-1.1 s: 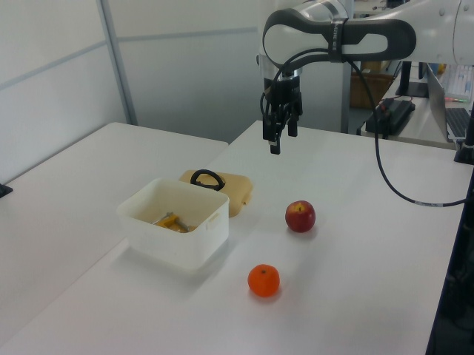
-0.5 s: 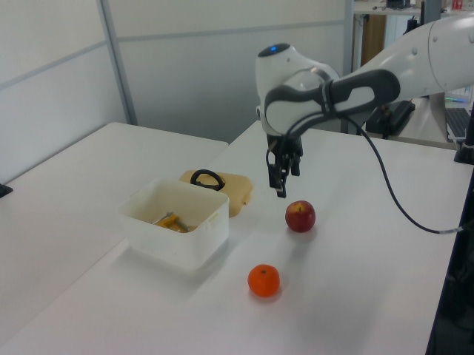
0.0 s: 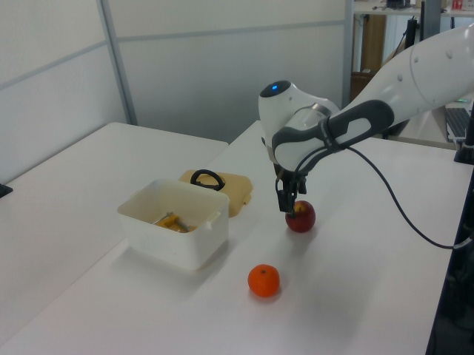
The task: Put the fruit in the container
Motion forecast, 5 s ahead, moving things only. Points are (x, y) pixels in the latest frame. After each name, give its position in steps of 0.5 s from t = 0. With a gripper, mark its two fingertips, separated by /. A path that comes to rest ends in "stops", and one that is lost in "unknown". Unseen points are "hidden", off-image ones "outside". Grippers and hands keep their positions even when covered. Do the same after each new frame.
red apple: (300, 216) (299, 213) (286, 194) (253, 167) (214, 192) (204, 215) (203, 220) stops
orange: (264, 280) (264, 280) (264, 280) (264, 280) (264, 280) (264, 280) (264, 280) (264, 280) (258, 273) (237, 236) (212, 196)
gripper: (302, 195)/(292, 217) (304, 207)/(294, 230) (291, 183)/(277, 202) (258, 157)/(235, 170) (219, 189)/(192, 200) (212, 183)/(183, 195) (243, 199)/(220, 220) (271, 248)/(255, 276) (275, 275)/(263, 303) (248, 243)/(232, 264) (224, 192)/(203, 205)

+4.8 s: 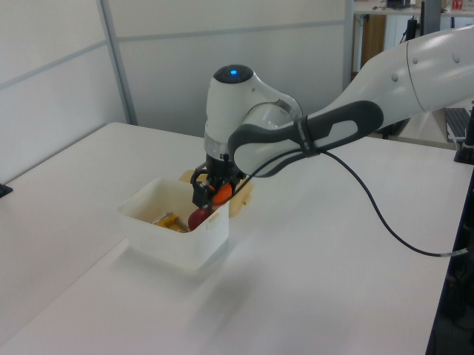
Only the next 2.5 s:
orange: (217, 191) (204, 204) hidden hidden hidden hidden
gripper: (229, 197)/(208, 212) (212, 200)/(189, 211) (211, 186)/(182, 197) (247, 181)/(223, 199) (285, 154)/(265, 173) (288, 152)/(269, 170)

